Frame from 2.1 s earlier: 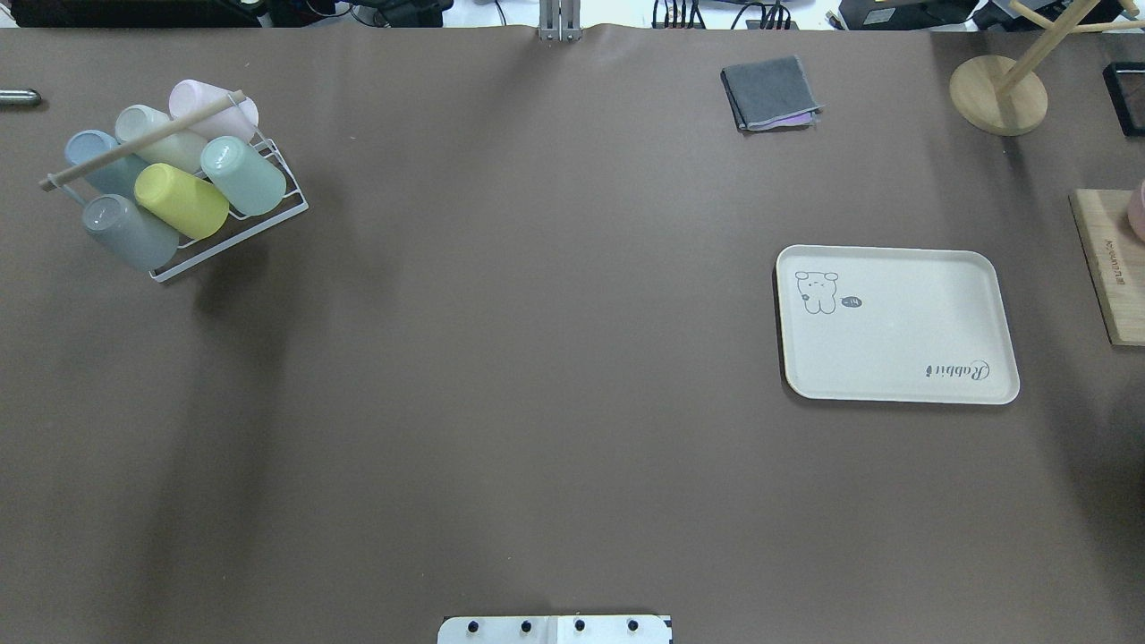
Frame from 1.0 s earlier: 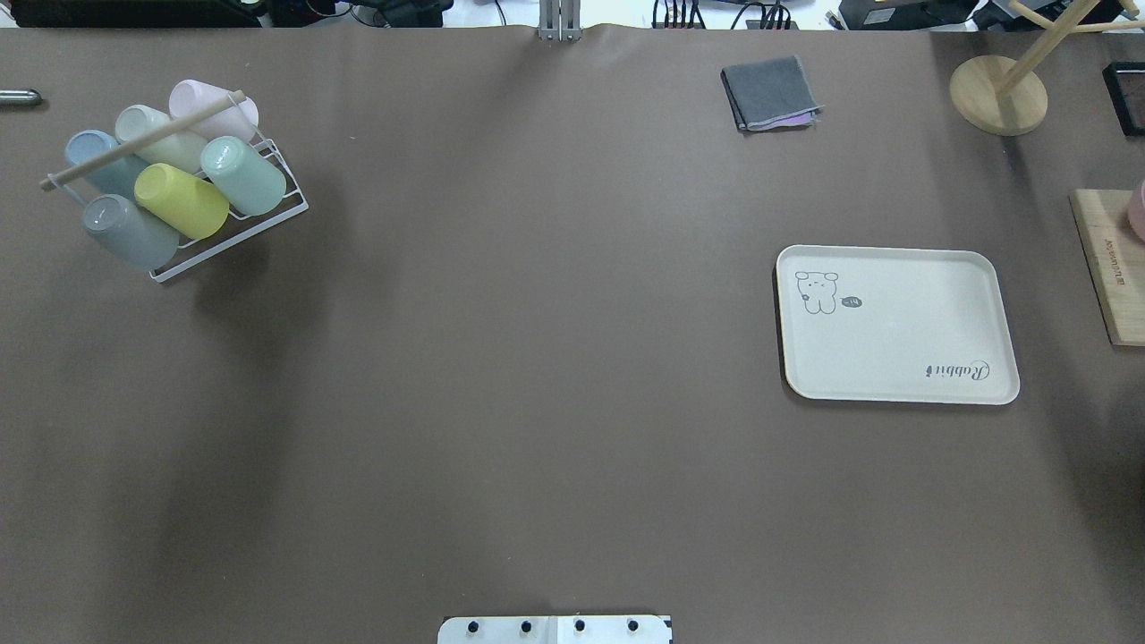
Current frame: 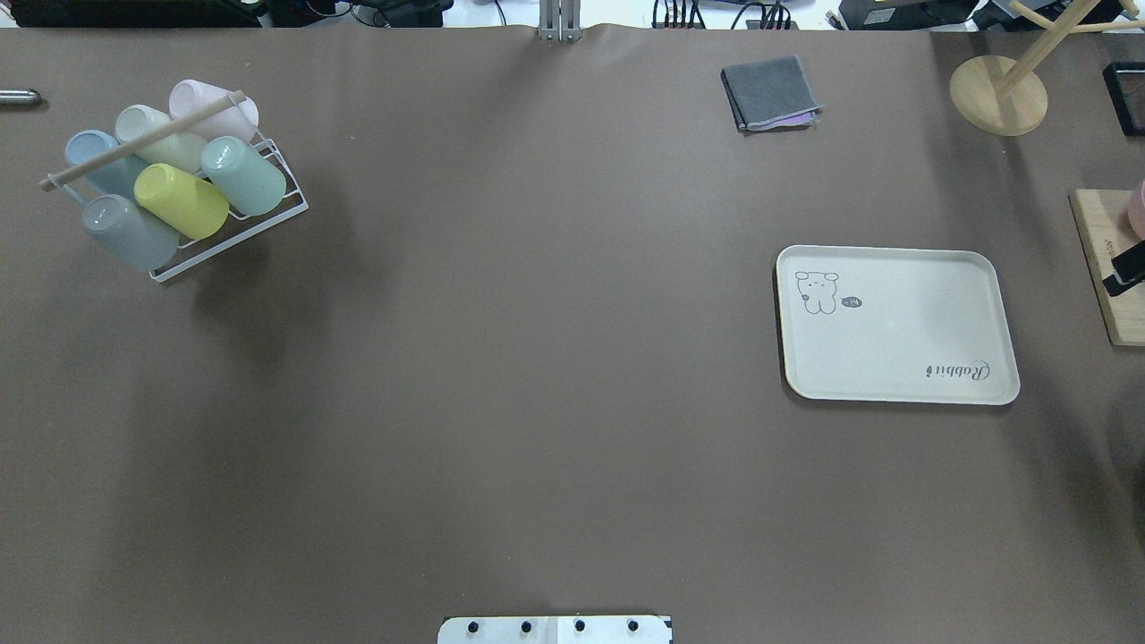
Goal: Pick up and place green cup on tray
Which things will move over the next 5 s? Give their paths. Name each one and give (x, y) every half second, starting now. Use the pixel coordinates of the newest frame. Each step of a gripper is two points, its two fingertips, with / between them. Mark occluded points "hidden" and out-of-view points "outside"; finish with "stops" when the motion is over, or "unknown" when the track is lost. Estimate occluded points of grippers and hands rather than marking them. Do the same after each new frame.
white rectangular tray: (896, 324) (896, 324) (896, 324) (896, 324) (896, 324) (895, 324) (889, 322) (813, 294) (681, 286) (576, 330) (535, 369)
robot's left gripper: outside outside outside (22, 49)/(83, 126) (126, 33)/(165, 124) (176, 51)/(173, 135) (202, 81)/(157, 143) (255, 122)/(188, 160) (263, 150)/(196, 181) (267, 160)/(201, 189) (271, 164)/(207, 192)
robot's right gripper: (1110, 290)/outside (1044, 293)/(1115, 281) (997, 308)/(1065, 305) (988, 312)/(1052, 318) (985, 317)/(1040, 324) (994, 324)/(1018, 327) (995, 325)/(998, 326) (931, 285)/(934, 286) (789, 280)/(792, 281) (685, 329)/(688, 329) (650, 360)/(653, 361)

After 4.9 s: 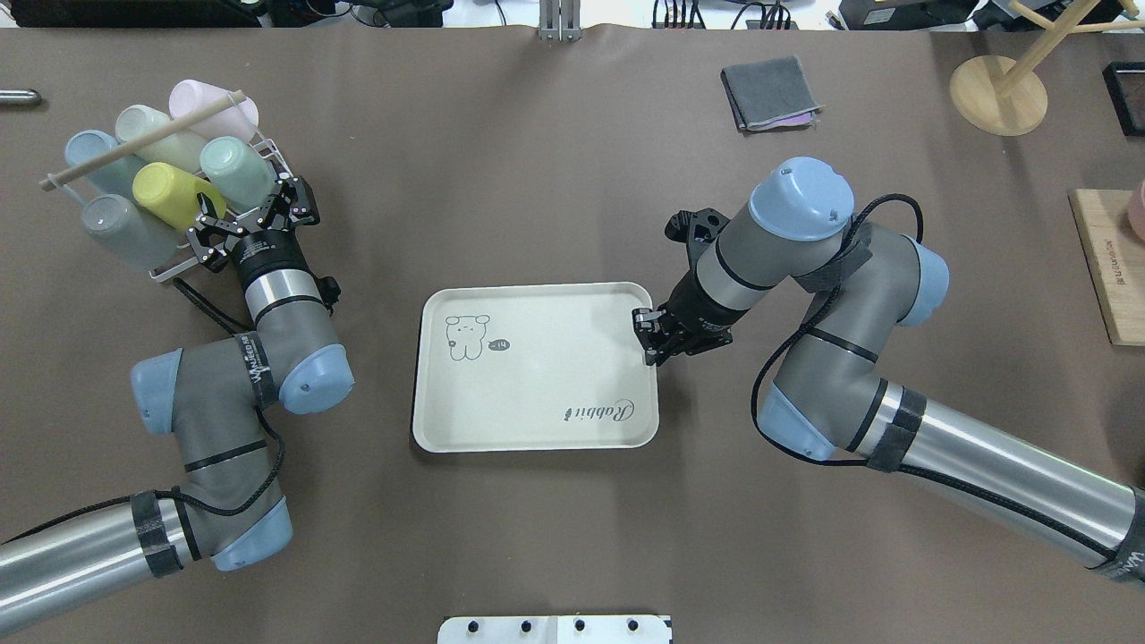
green cup: (243, 175) (243, 175) (241, 173) (240, 172) (240, 169) (239, 163) (234, 150) (226, 136) (209, 124) (232, 120) (285, 122)
robot's left gripper: (271, 164)/(207, 193) (276, 160)/(213, 189) (271, 157)/(209, 186) (272, 156)/(212, 183) (266, 155)/(220, 175) (266, 149)/(222, 167) (268, 138)/(221, 153) (261, 129)/(212, 141) (242, 120)/(190, 132) (247, 97)/(193, 110) (275, 91)/(224, 106)
robot's right gripper: (652, 358)/(655, 359) (649, 371)/(655, 371) (714, 326)/(763, 333) (949, 284)/(1014, 283) outside outside outside outside outside outside outside

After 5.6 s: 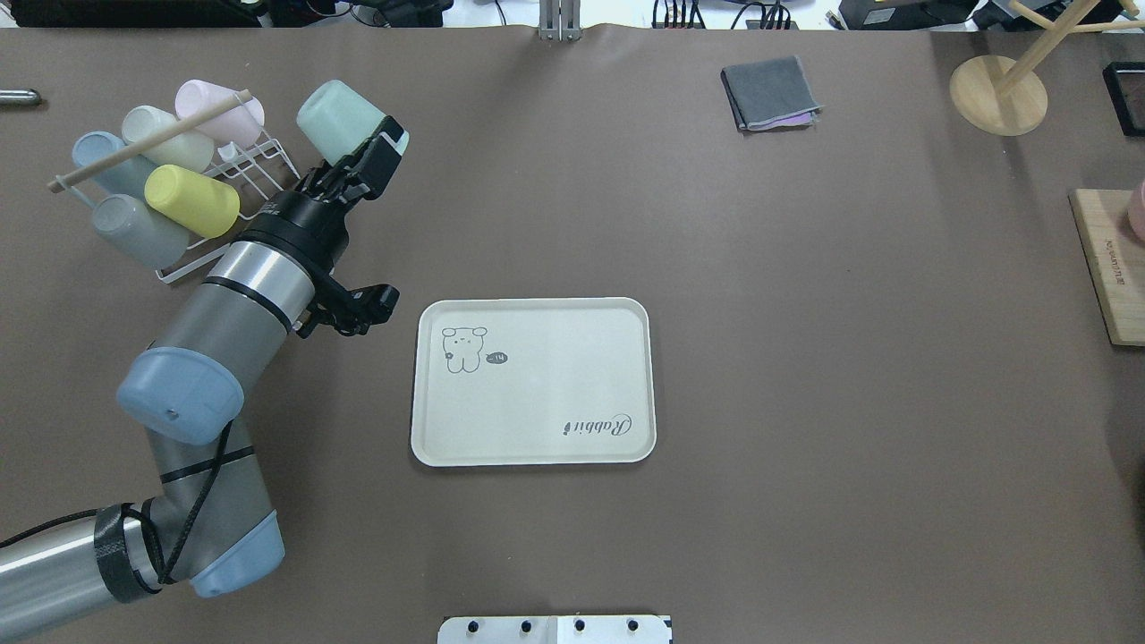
green cup: (351, 125) (419, 197) (487, 268) (543, 326) (550, 330) (556, 333) (561, 336) (551, 336) (541, 344) (531, 355) (524, 364)
robot's left gripper: (396, 124)/(361, 139) (479, 162)/(459, 191) (530, 238)/(531, 288) (556, 305)/(570, 357) (578, 326)/(596, 373) (564, 320)/(582, 363) (566, 319)/(583, 360) (562, 315)/(579, 358) (552, 321)/(568, 363) (552, 333)/(569, 380) (513, 332)/(534, 393)

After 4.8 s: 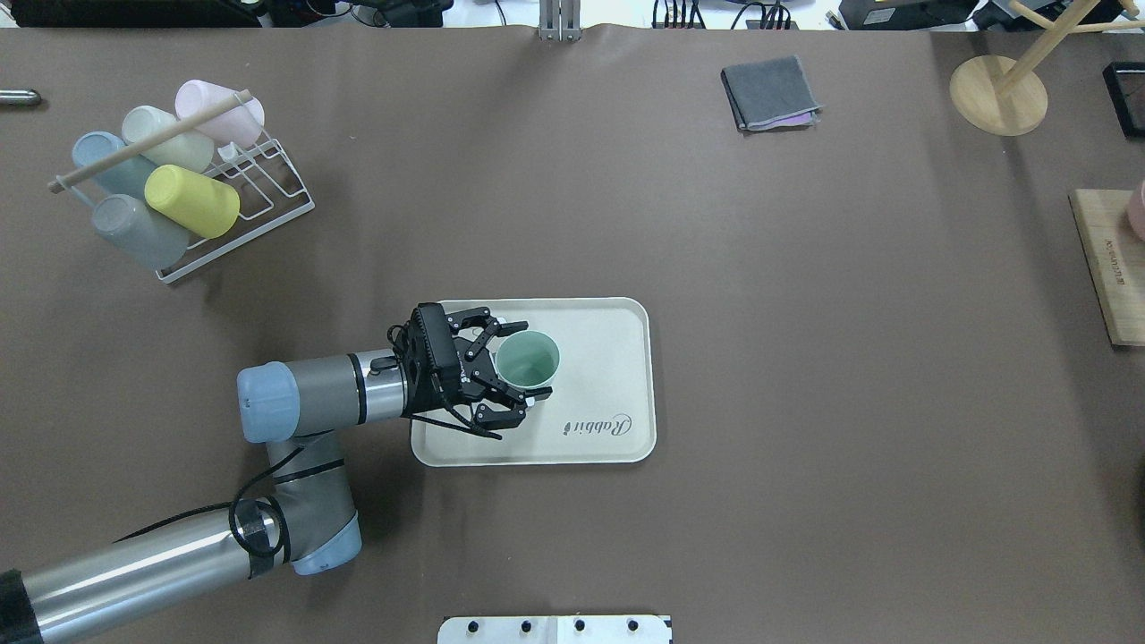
robot's left gripper: (529, 331)/(551, 392) (510, 332)/(531, 393) (531, 323)/(555, 388) (531, 269)/(565, 333) (469, 184)/(515, 243) (369, 121)/(425, 175) (207, 63)/(273, 102) (20, 91)/(88, 111) outside outside outside

